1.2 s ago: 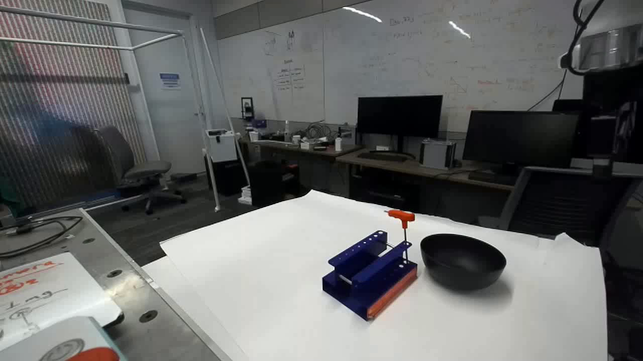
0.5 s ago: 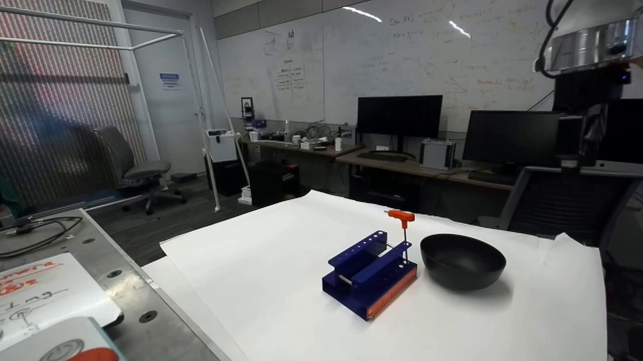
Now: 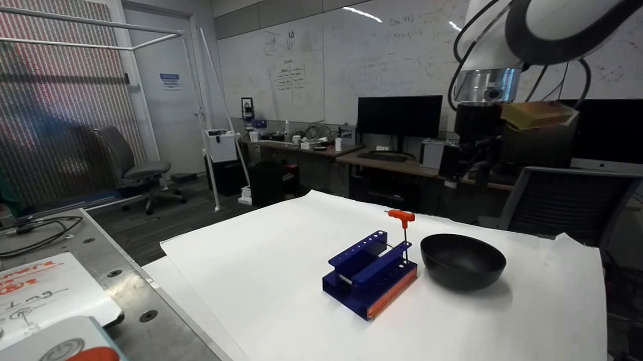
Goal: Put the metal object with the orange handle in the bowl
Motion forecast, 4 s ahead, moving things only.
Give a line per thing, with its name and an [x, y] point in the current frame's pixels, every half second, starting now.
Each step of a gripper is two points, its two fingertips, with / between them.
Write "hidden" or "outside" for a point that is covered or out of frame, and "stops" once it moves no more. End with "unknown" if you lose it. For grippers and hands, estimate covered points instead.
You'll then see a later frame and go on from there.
orange T-handle hex key: [404, 228] [404, 228] [404, 228] [404, 228] [411, 220] [428, 218] [448, 219] [465, 221] [440, 243]
gripper: [480, 188]/[454, 199] [441, 208]/[414, 221] [420, 218]/[394, 232] [412, 218]/[401, 225] [415, 217]/[409, 221] [451, 169]/[446, 173] [487, 173]/[482, 177] [462, 206]/[457, 211] [454, 223]/[448, 229]

